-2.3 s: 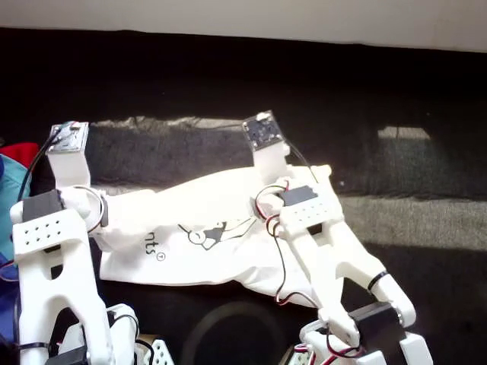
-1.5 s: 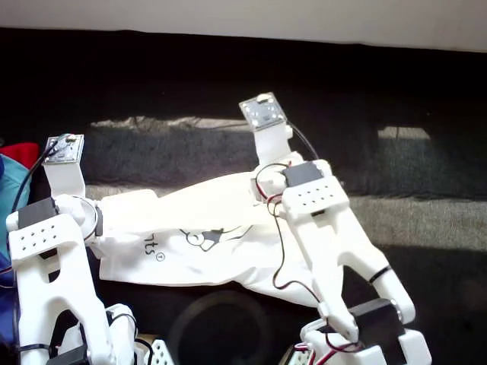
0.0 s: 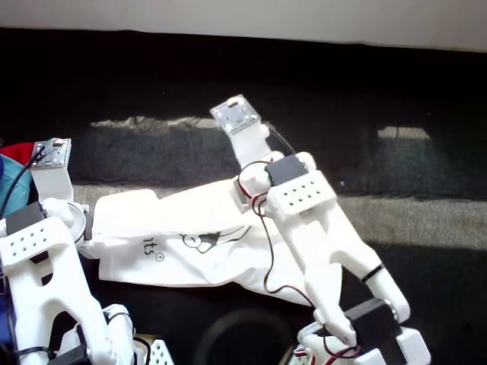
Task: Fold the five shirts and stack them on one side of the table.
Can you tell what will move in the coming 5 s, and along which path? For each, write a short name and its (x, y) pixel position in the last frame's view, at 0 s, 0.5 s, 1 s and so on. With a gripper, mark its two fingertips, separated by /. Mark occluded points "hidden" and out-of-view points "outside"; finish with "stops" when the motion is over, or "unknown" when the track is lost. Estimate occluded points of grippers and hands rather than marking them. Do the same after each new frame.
left gripper: (79, 246)/(84, 246) (74, 249)/(78, 249) (74, 249)/(78, 249) (74, 249)/(78, 249) (74, 249)/(78, 249) (74, 249)/(78, 249) (71, 249)/(76, 249) (68, 250)/(73, 250) (65, 250)/(69, 250) stops
right gripper: (257, 219)/(263, 217) (250, 242)/(256, 240) (250, 249)/(256, 245) (252, 249)/(263, 243) (249, 245)/(266, 236) (246, 241)/(269, 228) (247, 225)/(270, 213) (249, 207)/(271, 196) (251, 188)/(272, 179) (231, 210)/(252, 198) (223, 211)/(243, 199)

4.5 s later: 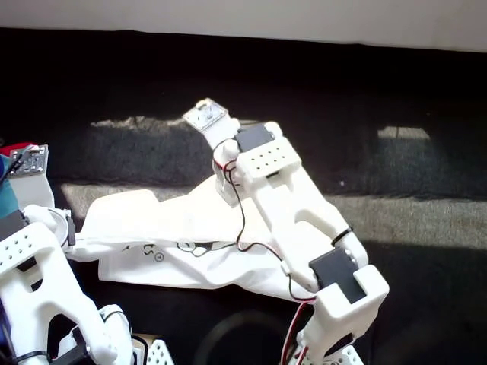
white printed T-shirt: (224, 238) (224, 239) (224, 239) (223, 236) (222, 233) (220, 231) stops
left gripper: (63, 251)/(68, 251) (63, 251)/(68, 251) (63, 251)/(68, 251) (68, 250)/(73, 250) (74, 248)/(78, 248) stops
right gripper: (231, 210)/(252, 198) (223, 211)/(243, 199) (219, 202)/(234, 193) (222, 192)/(233, 186) (225, 182)/(231, 179) (221, 178)/(226, 176) (229, 168)/(235, 166) (220, 170)/(238, 162) (215, 178)/(235, 168) (210, 186)/(231, 174) (209, 185)/(228, 175)

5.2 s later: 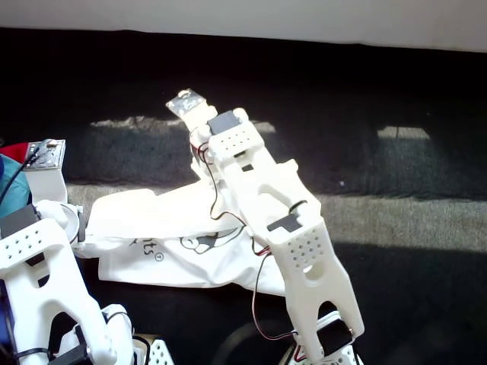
white printed T-shirt: (218, 231) (218, 231) (218, 229) (226, 222) (237, 213) (247, 204) (255, 196) (263, 189) (264, 205) (258, 221) (233, 173)
left gripper: (75, 248)/(80, 248) (75, 248)/(80, 248) (75, 248)/(80, 248) (65, 229)/(70, 229) (52, 204)/(57, 205) (40, 180)/(45, 181) (23, 183)/(26, 184) (7, 186)/(7, 186) (0, 195)/(0, 195) (11, 188)/(11, 187) (64, 126)/(69, 126)
right gripper: (209, 184)/(226, 175) (209, 180)/(215, 177) (209, 168)/(214, 165) (257, 146)/(264, 145) (317, 122)/(328, 122) (377, 99)/(391, 100) (417, 77)/(431, 79) (457, 55)/(471, 58) (482, 105)/(485, 109) (466, 123)/(468, 126) (363, 20)/(370, 21)

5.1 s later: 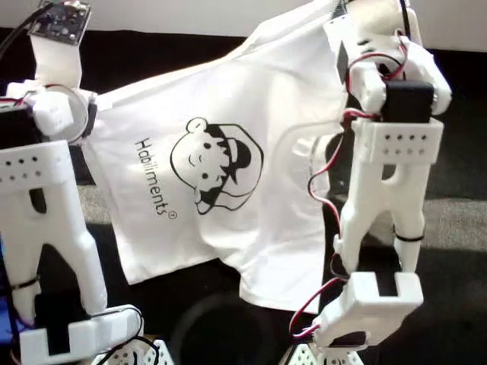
white printed T-shirt: (228, 163) (228, 163) (231, 181) (231, 198) (233, 207) (234, 215) stops
left gripper: (75, 114)/(80, 114) (100, 88)/(105, 89) (112, 99)/(116, 100) (112, 139)/(116, 140) (107, 177)/(111, 178) (107, 215)/(111, 216) (112, 236)/(116, 237) (113, 242)/(123, 243) (107, 237)/(134, 242) (110, 222)/(125, 226) (125, 216)/(131, 218)
right gripper: (342, 0)/(351, 0) (330, 42)/(336, 41) (321, 82)/(327, 81) (323, 114)/(329, 114) (332, 124)/(338, 124) (342, 149)/(348, 149) (336, 227)/(343, 227) (331, 254)/(338, 254) (333, 246)/(348, 246) (337, 204)/(363, 203) (314, 193)/(326, 193)

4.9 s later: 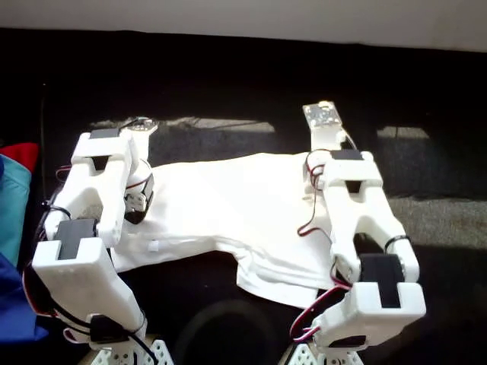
white printed T-shirt: (235, 218) (231, 207) stops
left gripper: (126, 222)/(132, 224) (121, 193)/(127, 194) (120, 201)/(126, 202) (120, 218)/(126, 219) (117, 224)/(123, 226) stops
right gripper: (314, 197)/(326, 196) (317, 179)/(326, 178) (305, 204)/(313, 202) (288, 241)/(297, 238) (272, 260)/(283, 254) (270, 264)/(282, 257) (272, 263)/(279, 259) (275, 255)/(282, 252) (273, 259)/(280, 254) (271, 277)/(278, 272) (282, 272)/(288, 268)

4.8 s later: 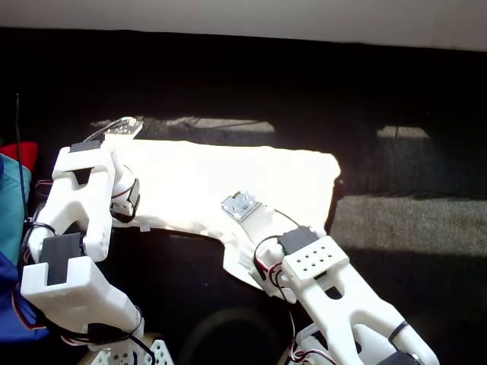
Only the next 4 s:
left gripper: (116, 223)/(122, 224) (114, 221)/(120, 223) (112, 219)/(118, 221) (110, 217)/(116, 219) (123, 196)/(129, 198) (137, 175)/(143, 176) (120, 167)/(126, 168) (109, 175)/(115, 177) (105, 206)/(111, 207)
right gripper: (275, 287)/(282, 283) (292, 250)/(299, 247) (310, 212)/(316, 210) (327, 175)/(333, 174) (317, 170)/(323, 170) (307, 166)/(313, 165) (322, 156)/(329, 156) (331, 155)/(337, 155) (314, 169)/(320, 168)

